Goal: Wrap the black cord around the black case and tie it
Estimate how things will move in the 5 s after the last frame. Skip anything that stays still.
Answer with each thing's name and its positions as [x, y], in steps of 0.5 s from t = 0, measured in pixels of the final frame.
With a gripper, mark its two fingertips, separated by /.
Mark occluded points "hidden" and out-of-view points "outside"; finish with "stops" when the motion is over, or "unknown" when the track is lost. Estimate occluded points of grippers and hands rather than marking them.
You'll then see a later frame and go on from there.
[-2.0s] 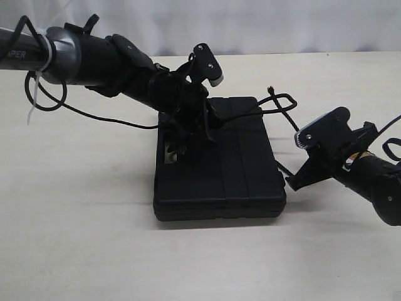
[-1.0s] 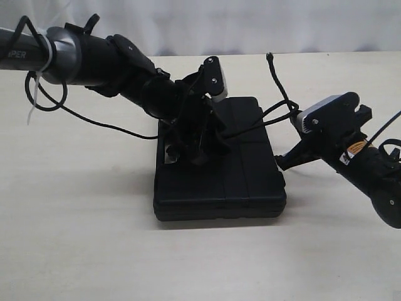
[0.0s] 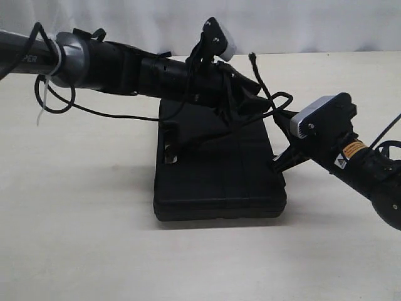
black plastic case: [218, 160] [218, 159] [218, 159] [216, 159] [208, 160] [199, 160] [193, 162] [187, 164] [186, 164] [186, 164] [193, 162]
black cord: [246, 122] [248, 122] [249, 123] [248, 123] [240, 124] [231, 126] [225, 130] [224, 135] [224, 135] [224, 136] [227, 132]
robot's left gripper: [263, 92]/[273, 108] [270, 85]/[278, 98] [283, 73]/[284, 74] [288, 24]/[289, 25] outside outside outside outside outside outside/[298, 0] [301, 7]/[302, 8]
robot's right gripper: [276, 116]/[278, 114] [273, 116]/[275, 115] [265, 123]/[284, 107] [289, 114]/[317, 100] [303, 106]/[320, 100] [260, 111]/[269, 106] [251, 106]/[262, 104] [248, 132]/[263, 129] [266, 121]/[282, 116] [252, 129]/[267, 126] [251, 131]/[255, 131]

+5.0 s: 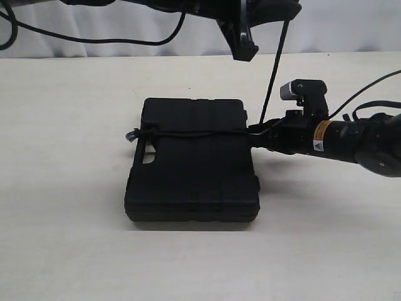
black plastic case: [193, 162] [195, 162] [201, 162] [224, 161] [231, 161] [233, 161] [215, 158] [184, 153] [171, 150] [161, 148] [156, 147]
black cord: [227, 132] [231, 131] [235, 132] [252, 131] [267, 132] [273, 132] [261, 132] [241, 133] [229, 129] [213, 119] [205, 115]
robot's left gripper: [301, 7]/[302, 8] [303, 34]/[303, 35] [297, 42]/[298, 44] [267, 57]/[264, 99] [240, 119]/[235, 152] [232, 125]/[228, 157] [197, 87]/[197, 87] [184, 74]/[184, 74] [184, 74]/[184, 74] [185, 74]/[185, 74] [179, 47]/[179, 47]
robot's right gripper: [251, 131]/[255, 131] [252, 130]/[258, 128] [271, 109]/[273, 109] [302, 123]/[304, 123] [321, 126]/[342, 131] [365, 123]/[379, 126] [297, 146]/[299, 145] [254, 160]/[255, 160] [232, 154]/[234, 154] [214, 133]/[215, 133] [243, 108]/[244, 108]

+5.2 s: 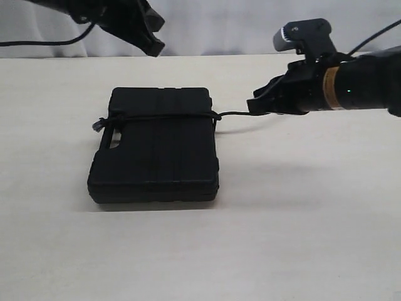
robot's left gripper: [159, 26]/[159, 26] outside outside outside outside outside outside outside outside outside outside
robot's right gripper: [254, 96]/[256, 96] [300, 108]/[302, 107] [367, 75]/[370, 74] outside outside stops

